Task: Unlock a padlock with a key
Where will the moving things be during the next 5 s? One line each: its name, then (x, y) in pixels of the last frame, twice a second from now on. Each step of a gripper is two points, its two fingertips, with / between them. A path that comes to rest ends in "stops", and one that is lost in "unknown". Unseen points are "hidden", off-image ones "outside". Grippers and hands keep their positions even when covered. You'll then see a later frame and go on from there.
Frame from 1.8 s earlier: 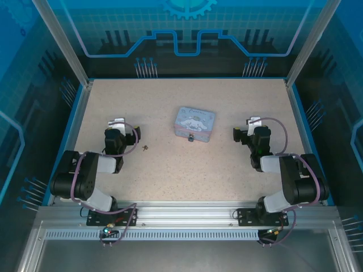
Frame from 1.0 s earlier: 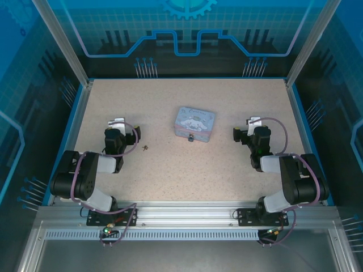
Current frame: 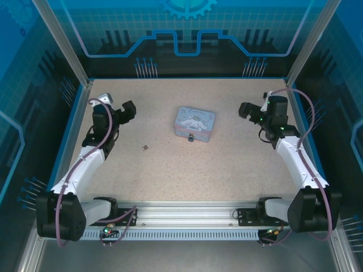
robot's left gripper: (108, 110)/(127, 102) (127, 137)/(144, 128) (133, 141)/(151, 134) (135, 142)/(153, 136) (135, 143)/(154, 138) (135, 143)/(154, 138) (136, 145)/(153, 141) (142, 144)/(149, 144) (141, 144)/(147, 144) (146, 144)/(146, 144) (174, 144)/(174, 144)
robot's right gripper: (246, 106)/(265, 114) (195, 146)/(212, 148) (185, 138)/(202, 140) (189, 133)/(205, 136) (189, 130)/(205, 133) (190, 135)/(206, 138) (191, 127)/(207, 130) (200, 135)/(216, 138) (201, 137)/(218, 139) (202, 137)/(218, 140) (205, 142)/(222, 145)

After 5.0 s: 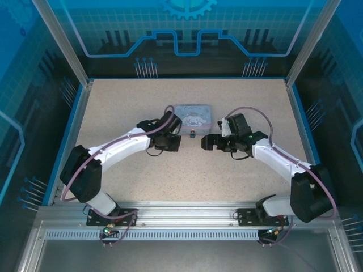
small metal keys on a ring: hidden hidden hidden (206, 167) hidden hidden hidden hidden (197, 151) (199, 149) (197, 148)
robot's left gripper: (173, 144)/(174, 144) (201, 160)/(203, 161) (193, 155)/(206, 162) (166, 136)/(185, 138) (162, 138)/(182, 138) (161, 137)/(180, 137) (161, 138)/(180, 137) (162, 138)/(181, 137) (175, 137)/(191, 132) (185, 138)/(196, 132) (189, 137)/(196, 134)
robot's right gripper: (205, 142)/(221, 145) (220, 142)/(237, 149) (221, 145)/(236, 152) (207, 163)/(220, 162) (204, 164)/(211, 162) (205, 166)/(212, 164) (208, 165)/(208, 165) (209, 161)/(209, 161) (203, 151)/(203, 151) (202, 147)/(202, 147) (199, 147)/(199, 147)

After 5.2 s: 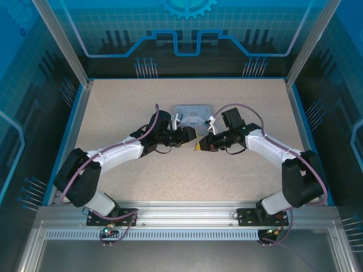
small metal keys on a ring: (196, 147) (196, 147) (197, 148) (196, 148) (195, 143) (195, 138) (196, 136) (197, 136) (199, 138) (198, 139) hidden
robot's left gripper: (191, 136)/(197, 133) (193, 139)/(199, 137) (194, 138)/(198, 137) (197, 139)/(198, 138) (195, 137)/(195, 137) (197, 129)/(197, 129) (199, 126)/(199, 126) (200, 127)/(200, 127) (200, 128)/(201, 128) (190, 129)/(199, 123) (185, 131)/(193, 123)
robot's right gripper: (198, 147)/(198, 147) (198, 147)/(198, 147) (199, 146)/(199, 146) (198, 146)/(198, 146) (206, 139)/(214, 142) (203, 134)/(208, 136) (199, 133)/(204, 136) (199, 134)/(202, 135) (201, 134)/(201, 134) stops

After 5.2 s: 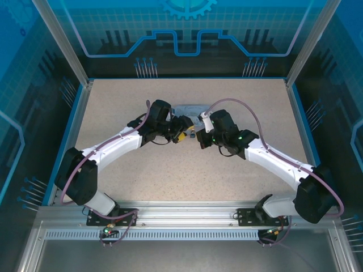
small metal keys on a ring: hidden hidden hidden hidden (187, 132) (185, 117) (184, 113) stops
robot's left gripper: (185, 131)/(192, 124) (187, 131)/(192, 125) (189, 130)/(191, 127) (189, 128)/(189, 128) (186, 121)/(186, 121) (180, 106)/(180, 106) (178, 105)/(178, 105) (178, 103)/(178, 103) stops
robot's right gripper: (200, 132)/(200, 132) (196, 131)/(196, 131) (195, 132)/(195, 132) (192, 132)/(199, 128) (199, 113)/(206, 117) (196, 103)/(198, 110) (187, 102)/(188, 107) (187, 104)/(187, 108) stops

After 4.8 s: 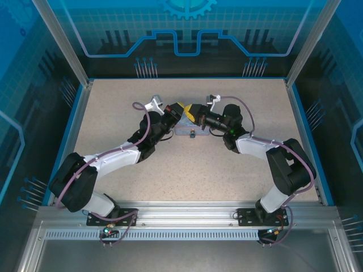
small metal keys on a ring: (184, 110) (185, 112) (190, 114) (201, 117) (210, 116) (208, 116) (193, 121) (191, 120) stops
robot's left gripper: (180, 102)/(180, 102) (179, 103)/(180, 101) (168, 103)/(176, 96) (174, 115)/(185, 109) (174, 133)/(190, 130) (179, 124)/(190, 118) (186, 111)/(189, 105) (187, 111)/(189, 106) (188, 112)/(190, 109) stops
robot's right gripper: (186, 106)/(186, 107) (187, 107)/(187, 107) (195, 110)/(195, 110) (204, 115)/(204, 115) (218, 106)/(218, 106) (211, 114)/(211, 114) (198, 116)/(198, 116) (196, 116)/(196, 116) stops

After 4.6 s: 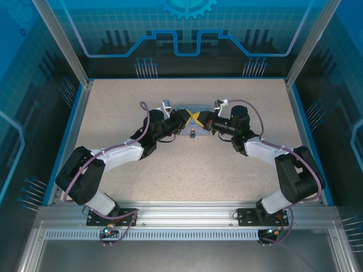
small metal keys on a ring: (192, 118) (191, 118) (191, 118) (191, 117) (192, 117) (191, 115) (190, 114) (189, 111) stops
robot's left gripper: (190, 112)/(190, 110) (189, 112)/(191, 110) (190, 111)/(190, 111) (189, 112)/(189, 112) (188, 109)/(188, 109) (187, 108)/(187, 108) (186, 107)/(186, 107) (185, 104)/(185, 104) stops
robot's right gripper: (195, 114)/(195, 114) (195, 114)/(195, 114) (195, 115)/(195, 115) (203, 110)/(206, 119) (208, 105)/(219, 114) (212, 110)/(221, 121) (197, 107)/(198, 113) (192, 104)/(193, 109) (193, 106)/(193, 109) stops

